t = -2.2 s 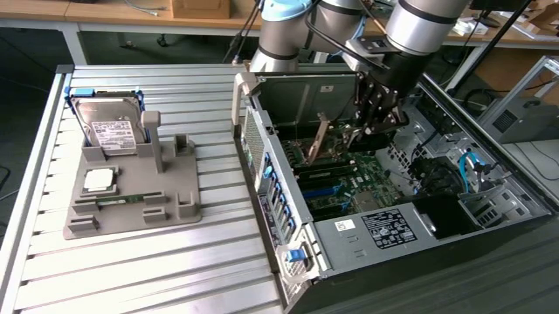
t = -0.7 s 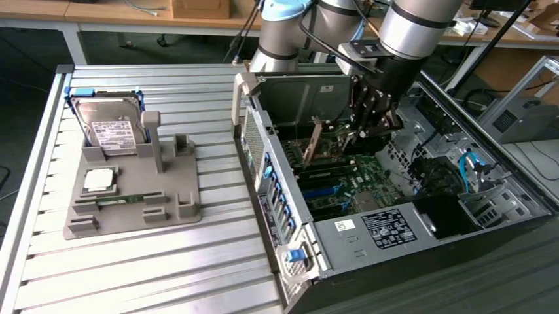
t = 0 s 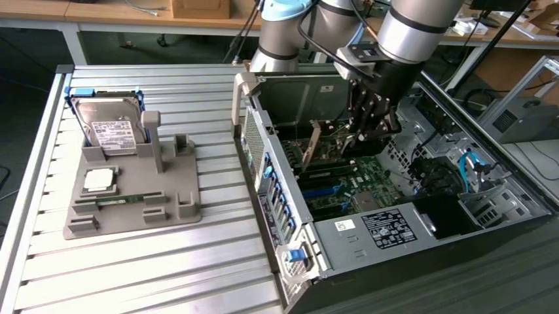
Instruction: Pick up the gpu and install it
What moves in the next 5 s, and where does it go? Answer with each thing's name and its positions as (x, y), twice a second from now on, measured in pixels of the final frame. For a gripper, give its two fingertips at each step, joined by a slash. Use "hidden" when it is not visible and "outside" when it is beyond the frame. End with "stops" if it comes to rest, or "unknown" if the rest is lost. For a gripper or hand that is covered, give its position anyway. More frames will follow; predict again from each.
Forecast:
graphics card with metal bracket: (345, 146) (344, 147) (344, 148) (344, 149) (343, 150) (342, 151) (341, 152) (341, 153) (342, 155) stops
gripper: (351, 137)/(355, 144) (350, 138)/(354, 145) (350, 139)/(354, 146) (350, 140)/(354, 147) (349, 141)/(353, 148) (348, 142)/(352, 149) (348, 143)/(352, 150) (348, 145)/(352, 152) (348, 146)/(352, 154) (349, 149)/(353, 156) (349, 151)/(353, 158)

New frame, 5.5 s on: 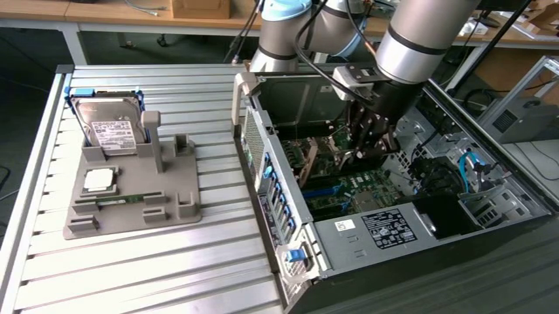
graphics card with metal bracket: (342, 161) (341, 163) (341, 164) (340, 165) (339, 166) (338, 166) (337, 167) (336, 168) (334, 168) stops
gripper: (349, 153)/(353, 160) (349, 155)/(353, 162) (348, 156)/(352, 164) (346, 157)/(350, 165) (344, 158)/(348, 166) (343, 159)/(347, 166) (343, 159)/(347, 167) (342, 160)/(346, 167) (341, 160)/(345, 168) (338, 161)/(342, 168) (335, 162)/(339, 169)

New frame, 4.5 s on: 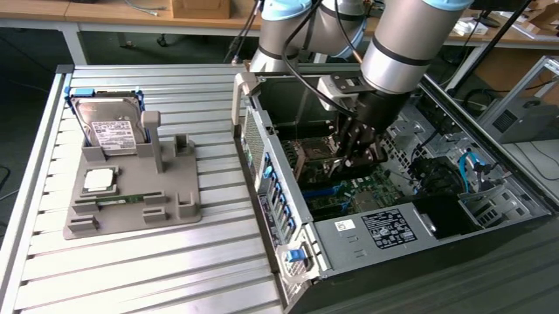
graphics card with metal bracket: (332, 168) (330, 169) (328, 169) (326, 170) (324, 170) (323, 171) (322, 172) stops
gripper: (338, 161)/(342, 168) (335, 162)/(339, 169) (334, 162)/(337, 170) (332, 163)/(336, 170) (330, 163)/(334, 171) (329, 164)/(333, 172) (329, 165)/(332, 173) stops

